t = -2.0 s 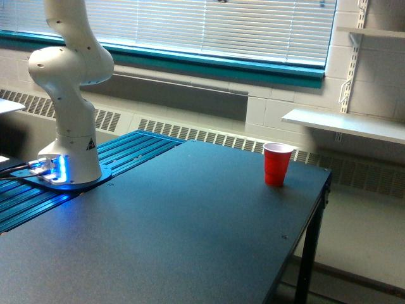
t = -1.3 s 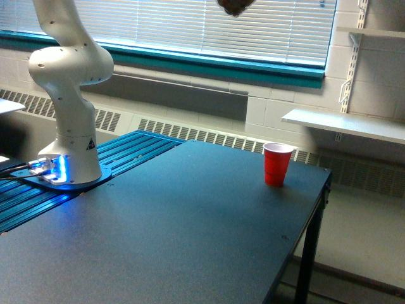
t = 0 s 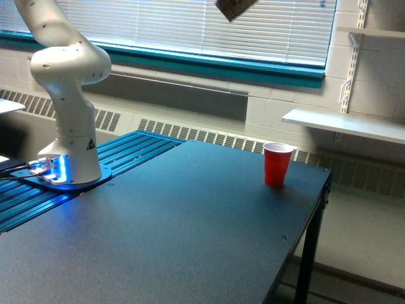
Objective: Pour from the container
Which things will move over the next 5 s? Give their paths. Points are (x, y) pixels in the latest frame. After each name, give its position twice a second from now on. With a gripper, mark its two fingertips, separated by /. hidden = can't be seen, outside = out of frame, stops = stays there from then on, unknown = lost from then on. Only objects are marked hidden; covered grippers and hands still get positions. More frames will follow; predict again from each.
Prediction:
clear plastic cup with brown pieces: (244, 0) (254, 18) (256, 30) (254, 45) (253, 60) (252, 74) (251, 85) (253, 92) (256, 96) (256, 100) (256, 104)
gripper: (243, 2)/(243, 2) (251, 24)/(251, 24) (253, 40)/(252, 40) (251, 54)/(250, 54) (249, 69)/(248, 68) (247, 83)/(246, 82) (246, 93)/(245, 92) (248, 99)/(247, 98) (253, 102)/(252, 102) (251, 105)/(250, 105) (252, 109)/(250, 108)

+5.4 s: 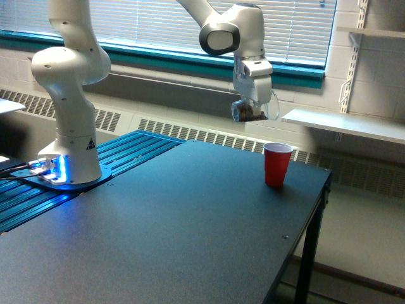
clear plastic cup with brown pieces: (256, 108) (258, 112) (257, 116) (257, 120) (258, 123) (259, 125) (259, 127) (259, 126) (259, 125) (261, 124) (262, 123)
gripper: (252, 113)/(251, 112) (253, 116)/(252, 116) (253, 120)/(252, 119) (252, 123)/(251, 122) (253, 126)/(252, 126) (253, 129)/(252, 129) (255, 130)/(254, 129) (254, 129)/(253, 129) (254, 128)/(253, 127) (256, 126)/(255, 125) (257, 125)/(256, 124)

